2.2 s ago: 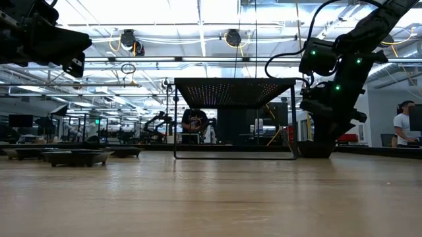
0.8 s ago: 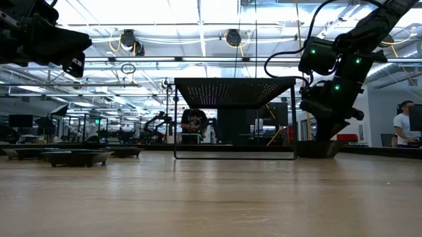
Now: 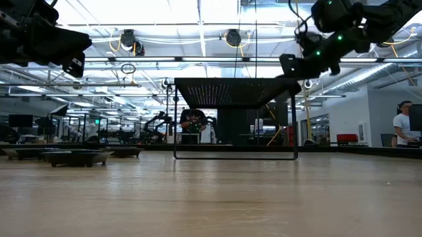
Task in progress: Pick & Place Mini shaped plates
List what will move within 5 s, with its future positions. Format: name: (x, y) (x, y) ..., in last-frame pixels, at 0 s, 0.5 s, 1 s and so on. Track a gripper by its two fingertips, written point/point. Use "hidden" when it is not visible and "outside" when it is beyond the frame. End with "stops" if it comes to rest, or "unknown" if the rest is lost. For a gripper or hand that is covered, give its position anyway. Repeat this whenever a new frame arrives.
deep black mini plate: (280, 92) (256, 74) (240, 71) (239, 80) hidden hidden hidden hidden hidden hidden hidden
robot's left gripper: (92, 41)/(88, 38) (92, 41)/(88, 38) (92, 41)/(88, 38) (92, 41)/(88, 39) (92, 41)/(88, 39) (92, 41)/(88, 39) (92, 41)/(88, 39) (92, 41)/(88, 39) (92, 41)/(88, 39) (92, 41)/(88, 39) (93, 27)/(90, 24)
robot's right gripper: (294, 74)/(294, 74) (278, 49)/(278, 49) (247, 67)/(247, 67) (250, 72)/(250, 72) (251, 69)/(254, 71) (272, 43)/(276, 46) (301, 37)/(302, 42) (320, 62)/(320, 66) (325, 65)/(325, 66) (328, 62)/(328, 62) (336, 56)/(336, 56)

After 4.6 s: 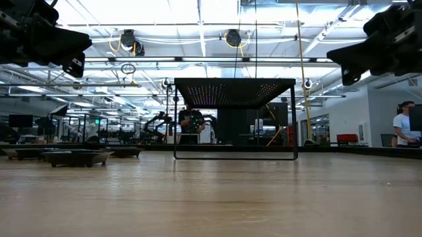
shallow black mini plate: (121, 151) (121, 151) (121, 151) (121, 151) (121, 151) (121, 151) (121, 151) (121, 151) (126, 151) (142, 122) (162, 72)
robot's left gripper: (92, 41)/(88, 39) (93, 26)/(90, 23) (93, 27)/(90, 24) (107, 45)/(107, 42) (111, 69)/(115, 57) (117, 104)/(127, 100) (106, 147)/(119, 146) (110, 153)/(122, 153) (115, 154)/(120, 154) (126, 143)/(126, 143) (151, 83)/(151, 82)

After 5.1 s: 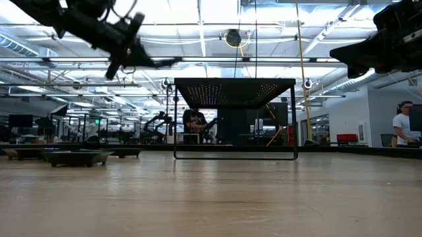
shallow black mini plate: (166, 63) (189, 63) (203, 68) (204, 74) hidden hidden hidden hidden hidden hidden hidden
robot's left gripper: (158, 65)/(158, 64) (182, 45)/(183, 44) (193, 75)/(194, 75) (192, 82)/(193, 80) (185, 73)/(186, 72) (124, 100)/(133, 94) (111, 132)/(121, 131) (112, 150)/(123, 151) (109, 152)/(119, 153) (106, 155)/(116, 156) (105, 155)/(112, 156)

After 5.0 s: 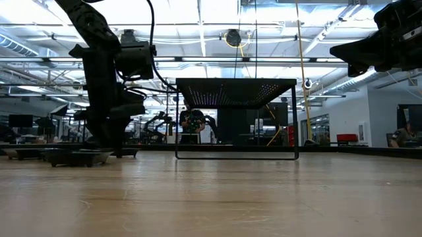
shallow black mini plate: (119, 153) (117, 140) (130, 109) (168, 49) (193, 16) (204, 44) (203, 72) (205, 75) hidden hidden hidden
robot's left gripper: (105, 155)/(112, 156) (108, 148)/(108, 148) (119, 111)/(119, 111) (161, 54)/(161, 54) (183, 19)/(183, 19) (198, 51)/(198, 51) (200, 75)/(200, 75) (199, 76)/(200, 75) (200, 75)/(201, 75) (173, 52)/(174, 51) (106, 55)/(107, 55)

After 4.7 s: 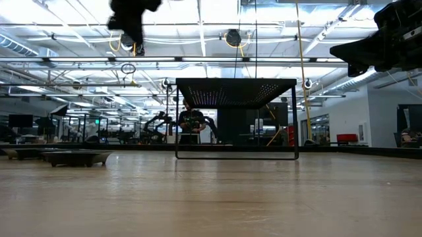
black footed mini plate: (30, 153) (30, 153) (30, 153) (31, 153) (35, 153) (42, 154) (49, 154) (51, 154) (52, 154) (53, 153) (65, 142)
robot's left gripper: (141, 47)/(142, 46) (83, 74)/(84, 75) (31, 135)/(33, 135) (46, 148)/(47, 148) (68, 149)/(69, 149) (81, 142)/(83, 142) (33, 143)/(44, 146) (34, 148)/(44, 151) (36, 153)/(46, 156) (43, 154)/(44, 154) (52, 147)/(52, 147)

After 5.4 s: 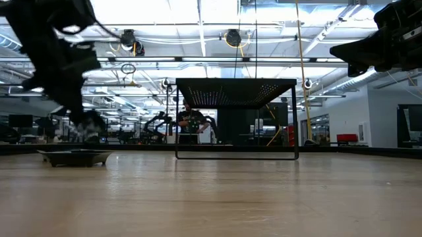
black footed mini plate: (88, 122) (151, 50) (193, 27) (206, 63) (205, 66) (204, 70) (202, 78) stops
robot's left gripper: (83, 117)/(83, 117) (144, 49)/(145, 49) (184, 28)/(184, 27) (198, 61)/(198, 61) (197, 65)/(198, 64) (197, 66)/(197, 65) (192, 68)/(194, 66) (189, 74)/(192, 73) (197, 82)/(199, 81) (200, 78)/(202, 77) (194, 61)/(195, 59)

